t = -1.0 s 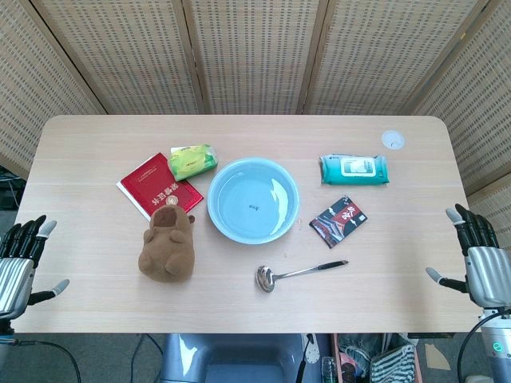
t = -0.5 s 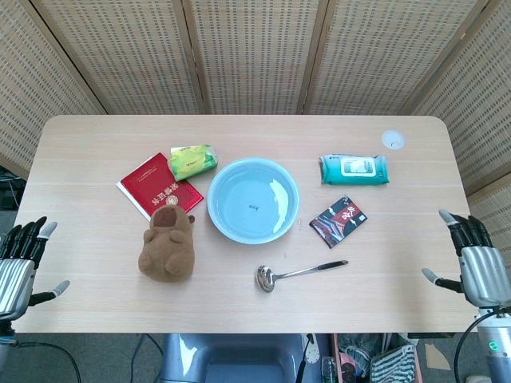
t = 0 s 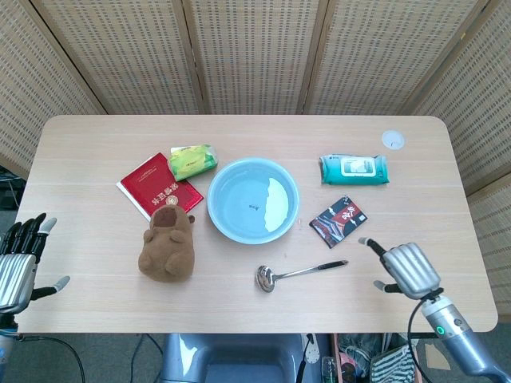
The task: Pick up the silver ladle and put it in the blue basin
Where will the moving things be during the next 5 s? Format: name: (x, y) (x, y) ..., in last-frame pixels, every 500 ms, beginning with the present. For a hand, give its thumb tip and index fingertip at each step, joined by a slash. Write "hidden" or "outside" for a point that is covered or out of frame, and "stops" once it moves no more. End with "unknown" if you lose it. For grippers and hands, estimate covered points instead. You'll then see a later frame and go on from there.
silver ladle with black handle: (298, 274) (298, 274) (298, 274) (298, 274) (298, 274) (300, 278) (304, 277) (307, 269) (298, 249) (287, 207) (283, 180)
left robot hand: (69, 277)/(56, 219) (65, 276)/(51, 218) (64, 275)/(49, 216) (64, 275)/(48, 216) (64, 275)/(48, 216) (63, 275)/(47, 216) (62, 274)/(46, 215) (62, 274)/(44, 215) (62, 272)/(45, 213) (62, 266)/(44, 207) (60, 262)/(41, 204)
right robot hand: (374, 282)/(360, 240) (328, 282)/(316, 260) (323, 278)/(309, 259) (321, 276)/(308, 259) (322, 273)/(312, 260) (321, 272)/(314, 262) (325, 269)/(320, 262) (329, 261)/(325, 255) (321, 239)/(317, 233) (307, 199)/(303, 193) (294, 174)/(289, 166)

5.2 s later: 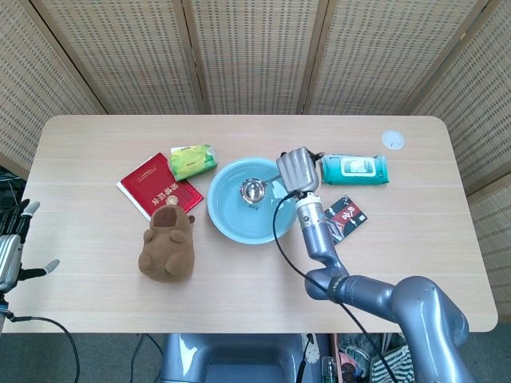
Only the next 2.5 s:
silver ladle with black handle: (283, 175) (281, 177) (284, 188) (288, 196) (294, 186) (297, 184)
right robot hand: (289, 169)/(284, 160) (284, 172)/(279, 165) (287, 184)/(283, 176) (295, 191)/(291, 184) (303, 180)/(299, 173) (307, 178)/(303, 170)

